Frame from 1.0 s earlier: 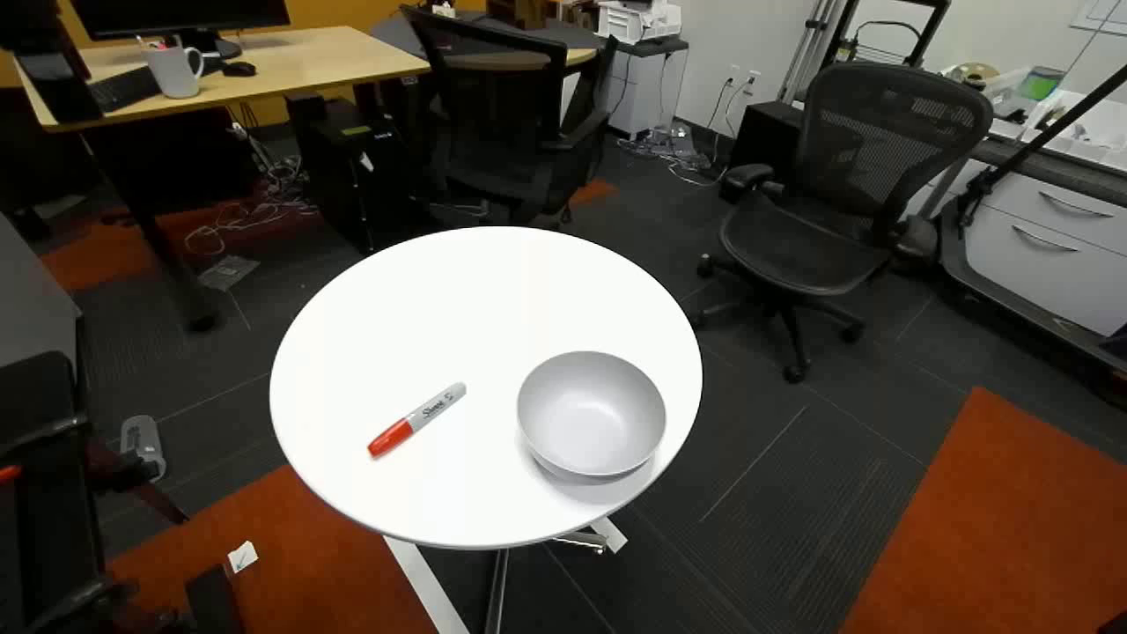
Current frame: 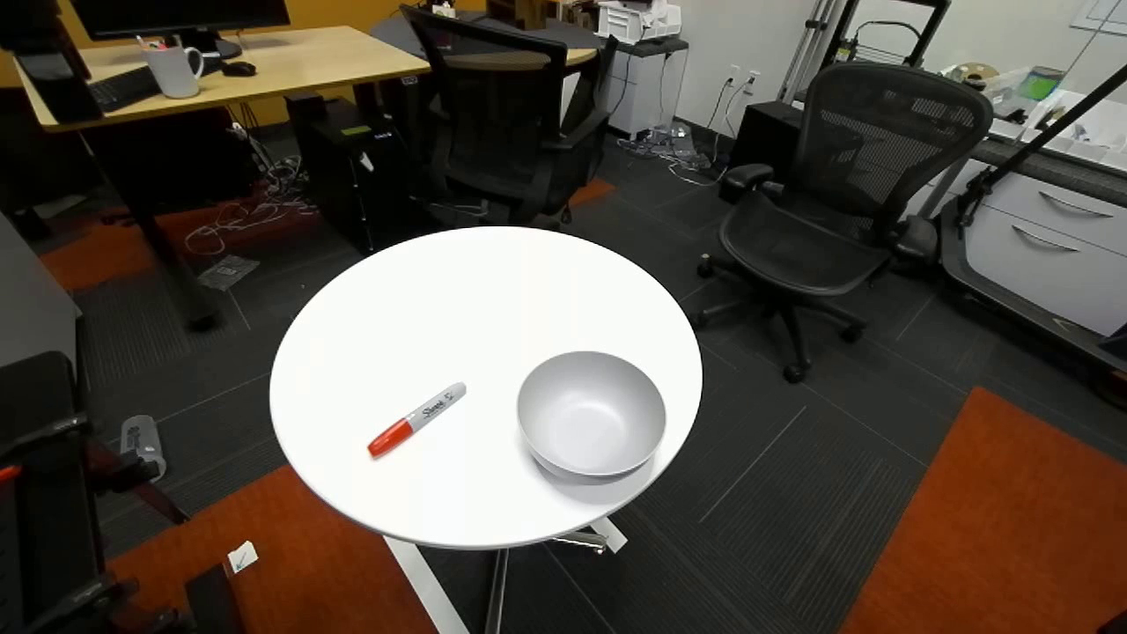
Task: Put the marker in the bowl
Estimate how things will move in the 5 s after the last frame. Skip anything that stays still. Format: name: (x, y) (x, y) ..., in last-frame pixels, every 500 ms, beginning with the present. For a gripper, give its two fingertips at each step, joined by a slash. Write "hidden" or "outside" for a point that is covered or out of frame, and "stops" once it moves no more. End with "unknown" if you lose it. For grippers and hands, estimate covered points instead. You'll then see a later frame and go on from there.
gripper: (93, 114)/(78, 77) (108, 128)/(94, 90) (216, 207)/(189, 167) (290, 318)/(245, 274) (358, 353)/(306, 316) (395, 374)/(350, 333) (414, 398)/(371, 354) (435, 408)/(393, 365) (435, 409)/(393, 367) (452, 416)/(409, 374) (457, 434)/(416, 391)

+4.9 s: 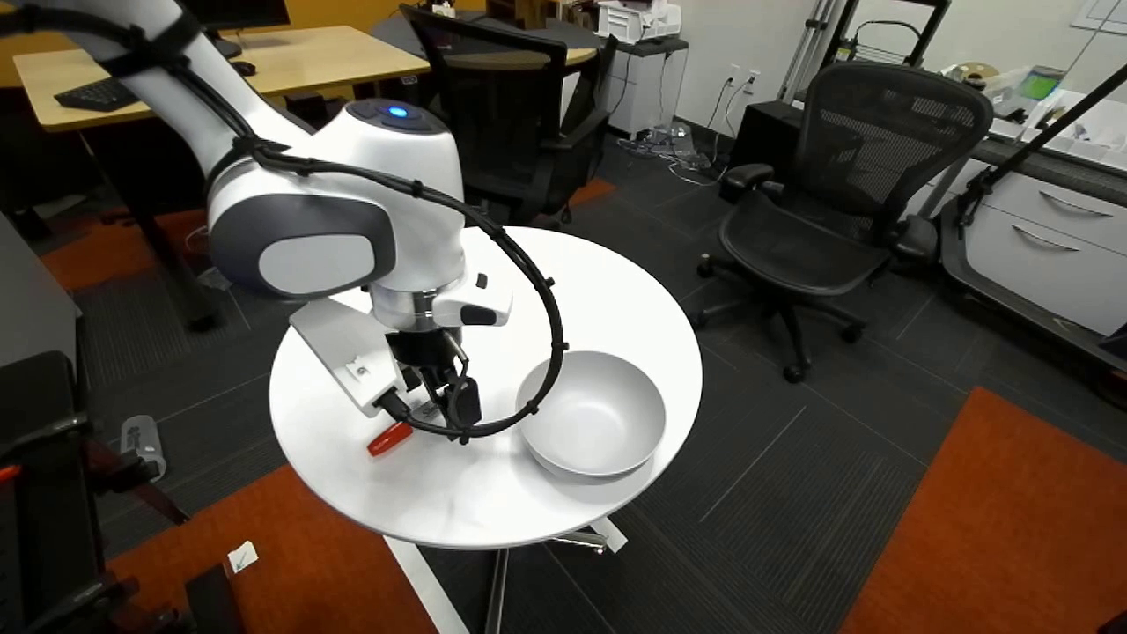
red-capped Sharpie marker: (417, 419) (418, 420) (424, 426) (432, 383) (471, 355) (525, 334) (579, 314) (600, 346) (598, 385) (593, 415) (590, 423)
gripper: (457, 432)/(416, 389) (454, 434)/(425, 406) (452, 421)/(444, 414) (450, 391)/(441, 384) (482, 311)/(472, 305) (557, 269)/(547, 261) (618, 287)/(608, 279) (629, 346)/(620, 336) (624, 383)/(616, 372) (618, 405)/(602, 380) (632, 418)/(596, 360)

